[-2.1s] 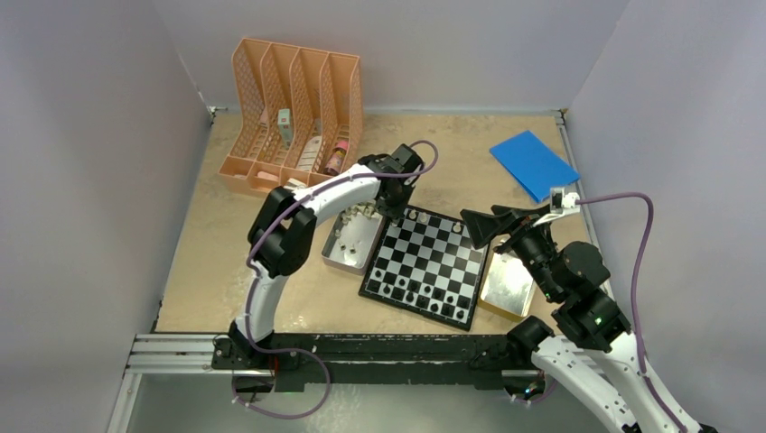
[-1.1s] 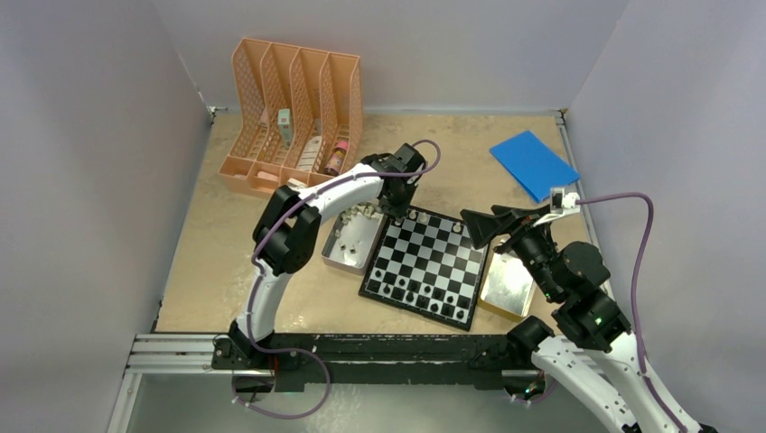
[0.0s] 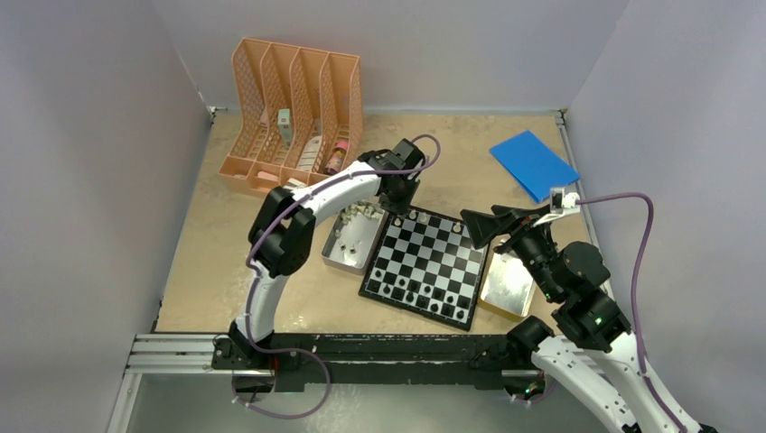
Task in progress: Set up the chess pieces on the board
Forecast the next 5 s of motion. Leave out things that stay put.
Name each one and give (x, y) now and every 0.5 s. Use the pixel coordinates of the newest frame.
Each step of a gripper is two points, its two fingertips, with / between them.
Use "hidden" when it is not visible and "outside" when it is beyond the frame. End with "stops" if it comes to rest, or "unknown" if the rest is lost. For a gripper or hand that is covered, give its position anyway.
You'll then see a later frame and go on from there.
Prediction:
white pawn: (346, 219) (346, 219) (346, 219) (346, 219) (346, 219) (346, 219) (351, 217) (360, 213) (378, 209) (399, 212) (406, 218)
robot's left gripper: (398, 214)/(404, 217) (385, 205)/(391, 208) (345, 219)/(352, 220) (344, 212)/(351, 214) (343, 215)/(349, 217) (345, 216)/(349, 217) (350, 219)/(354, 220) (362, 214)/(365, 215) (381, 202)/(384, 204) (406, 211)/(409, 212) (411, 214)/(414, 215)

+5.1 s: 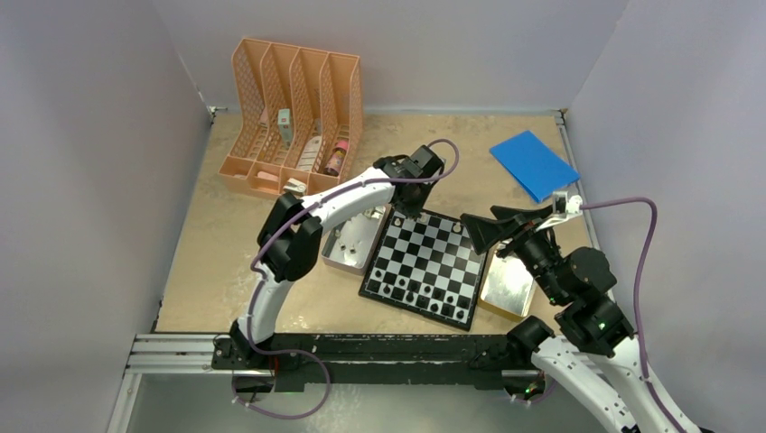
robot's left gripper: (410, 215)/(413, 216) (410, 218)/(412, 219) (409, 220)/(412, 221) (407, 220)/(413, 223) (413, 213)/(419, 216) (389, 205)/(397, 209) (341, 220)/(349, 222) (338, 219)/(347, 221) (336, 225)/(343, 227) stops

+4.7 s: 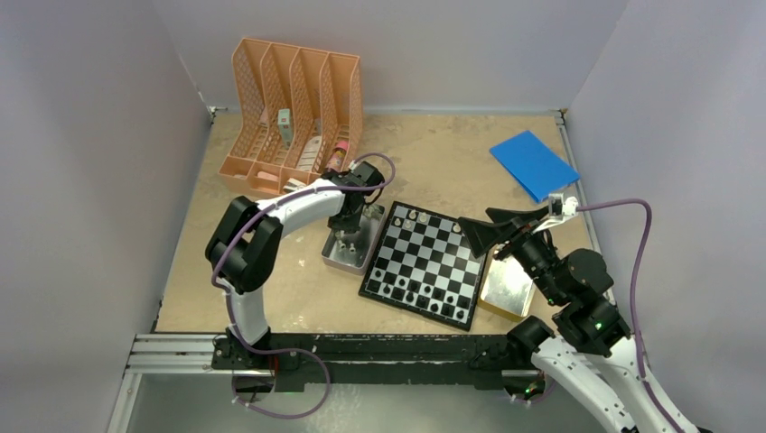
white pawn: (339, 232) (342, 233) (348, 234) (347, 233) (347, 232) (348, 229) (363, 216) (397, 219) (414, 223) (418, 226) (420, 227)
robot's left gripper: (337, 228)/(344, 230) (342, 229)/(348, 231) (355, 227)/(361, 229) (350, 223)/(357, 225) (344, 229)/(352, 231) (346, 233)/(349, 234) (374, 206)/(376, 207) (404, 220)/(407, 221) (418, 219)/(420, 220) (421, 223)/(423, 224) (421, 226)/(423, 227)

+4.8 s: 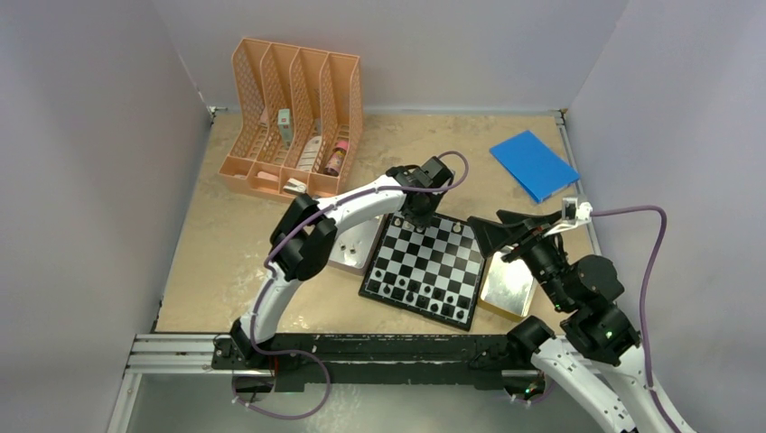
robot's left gripper: (420, 226)/(423, 227) (420, 225)/(424, 227) (419, 225)/(425, 228) (420, 219)/(430, 224) (404, 207)/(414, 211) (348, 216)/(357, 218) (345, 233)/(354, 235) (340, 241)/(350, 243) (341, 245)/(348, 246) (348, 241)/(352, 242) (346, 233)/(354, 235)

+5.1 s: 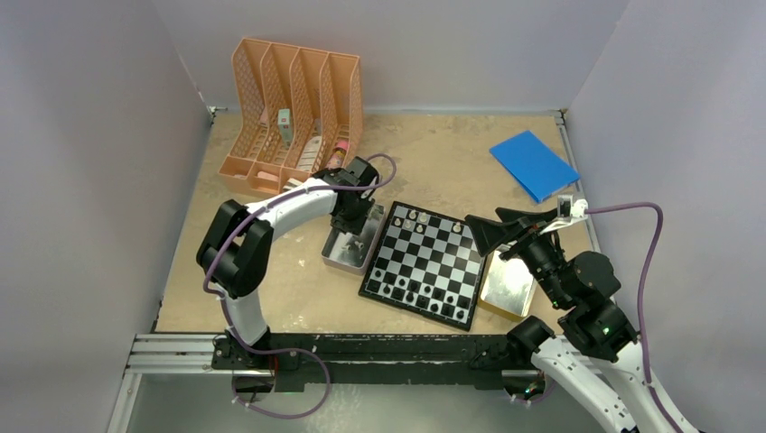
white pawn: (359, 246) (359, 246) (359, 246) (359, 246) (359, 246) (359, 246) (359, 246) (359, 246) (358, 242) (359, 217) (372, 213)
robot's left gripper: (347, 232)/(357, 236) (347, 237)/(358, 242) (346, 233)/(358, 234) (358, 230)/(366, 225) (360, 242)/(367, 235) (358, 244)/(364, 237) (357, 245)/(363, 238) (358, 249)/(363, 243) (357, 243)/(361, 239) (356, 213)/(361, 211) (366, 192)/(370, 195)
robot's right gripper: (467, 214)/(494, 207) (467, 214)/(494, 207) (467, 214)/(494, 207) (467, 214)/(494, 207) (467, 214)/(494, 207) (467, 214)/(494, 207) (467, 214)/(494, 207) (467, 214)/(494, 207) (467, 214)/(494, 207) (452, 210)/(477, 204) (427, 206)/(449, 200)

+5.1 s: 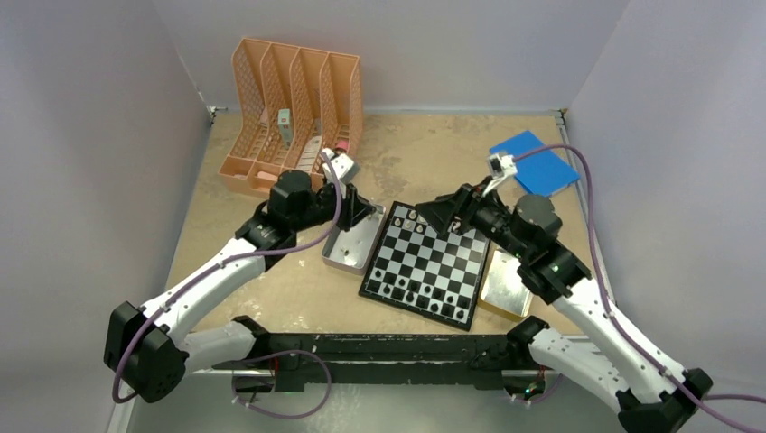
white pawn: (376, 212) (378, 221) (381, 227) (379, 230) hidden hidden hidden hidden hidden hidden hidden
robot's left gripper: (370, 203)/(374, 207) (377, 216)/(379, 223) (379, 224)/(380, 231) (379, 229)/(380, 235) (379, 231)/(380, 238) (379, 231)/(380, 237) (377, 228)/(378, 235) (369, 214)/(377, 236) (347, 215)/(364, 234) (332, 219)/(352, 239) (327, 219)/(348, 239)
robot's right gripper: (417, 205)/(435, 198) (399, 202)/(406, 199) (382, 218)/(391, 214) (377, 223)/(383, 220) (374, 230)/(379, 227) (376, 228)/(378, 227) (378, 225)/(379, 225) (401, 216)/(402, 216) (434, 212)/(435, 212) (432, 225)/(434, 225) (433, 225)/(436, 226)

